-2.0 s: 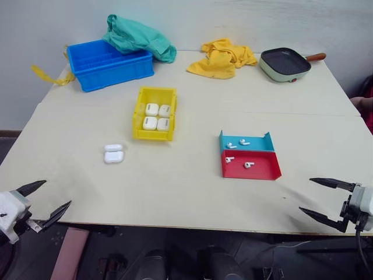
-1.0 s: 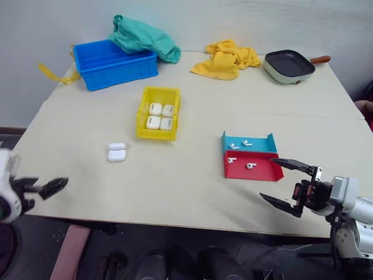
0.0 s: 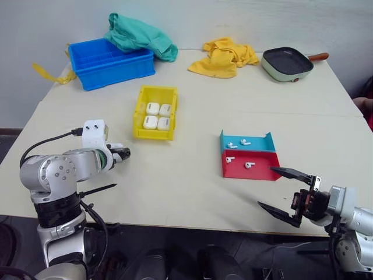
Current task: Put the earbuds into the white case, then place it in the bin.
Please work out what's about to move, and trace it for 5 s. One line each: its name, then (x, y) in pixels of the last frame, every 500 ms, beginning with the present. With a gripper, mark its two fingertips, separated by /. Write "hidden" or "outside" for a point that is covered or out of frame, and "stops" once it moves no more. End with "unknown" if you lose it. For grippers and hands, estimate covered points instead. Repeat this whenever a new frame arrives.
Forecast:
white earbud charging case: (114, 153) (115, 153) (125, 152) (160, 147) (213, 162) (202, 165) (196, 169) (197, 172) stops
left gripper: (125, 150)/(130, 152) (125, 151)/(130, 153) (125, 151)/(138, 154) (156, 143)/(171, 159) (210, 149)/(223, 180) (199, 153)/(211, 182) (193, 158)/(206, 184) (194, 161)/(206, 187) stops
right gripper: (269, 168)/(258, 202) (272, 165)/(259, 199) (272, 162)/(258, 196) (286, 167)/(272, 197) (314, 186)/(298, 209) (268, 163)/(264, 179) (247, 157)/(247, 170) (244, 158)/(246, 169) (245, 160)/(247, 169) (247, 162)/(247, 169) (249, 162)/(249, 169)

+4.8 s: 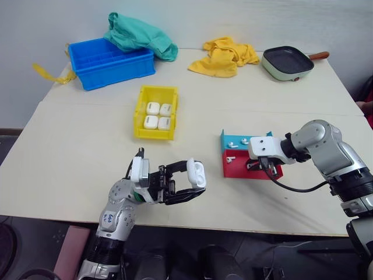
white earbud charging case: (196, 174) (198, 176) (205, 158) (209, 148) (212, 151) (213, 154) (197, 160) (192, 164) stops
white earbud: (251, 166) (255, 166) (236, 146) (222, 136) (220, 139) (219, 144) (201, 154) (196, 159) stops
left gripper: (194, 162)/(206, 189) (195, 164)/(207, 192) (201, 147)/(213, 176) (204, 138)/(218, 168) (208, 140)/(222, 172) (209, 143)/(221, 174) (194, 150)/(204, 177) (190, 154)/(201, 180) (190, 156)/(202, 182) stops
right gripper: (247, 162)/(248, 169) (251, 163)/(252, 169) (233, 140)/(232, 150) (220, 127)/(216, 140) (219, 131)/(215, 144) (236, 138)/(229, 154) (295, 157)/(279, 180) (288, 139)/(274, 163) (254, 131)/(249, 144) (243, 132)/(243, 142) (242, 133)/(241, 142)

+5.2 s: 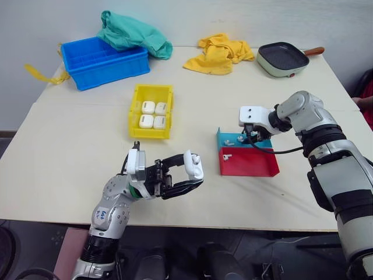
white earbud charging case: (194, 166) (194, 166) (193, 166) (194, 167) (204, 158) (212, 151) (213, 150) (204, 147) (214, 162) (196, 141) (173, 115)
white earbud: (196, 159) (196, 159) (195, 160) (196, 160) (207, 152) (216, 145) (216, 143) (207, 142) hidden hidden hidden
white earbud: (242, 139) (241, 139) (241, 139) (243, 137) (236, 137) (223, 145) (218, 150) (209, 152) hidden hidden hidden
left gripper: (191, 155)/(203, 181) (191, 155)/(203, 181) (191, 156)/(203, 181) (192, 156)/(204, 183) (202, 147)/(213, 174) (210, 140)/(221, 168) (211, 139)/(222, 167) (202, 138)/(213, 162) (216, 151)/(220, 175) (194, 133)/(203, 151) (167, 110)/(182, 121)
right gripper: (241, 133)/(241, 142) (240, 134)/(240, 143) (239, 135)/(238, 142) (241, 134)/(240, 141) (236, 134)/(232, 142) (225, 140)/(220, 149) (220, 145)/(214, 155) (235, 162)/(234, 180) (212, 154)/(212, 158) (235, 149)/(225, 159) (269, 142)/(247, 161)

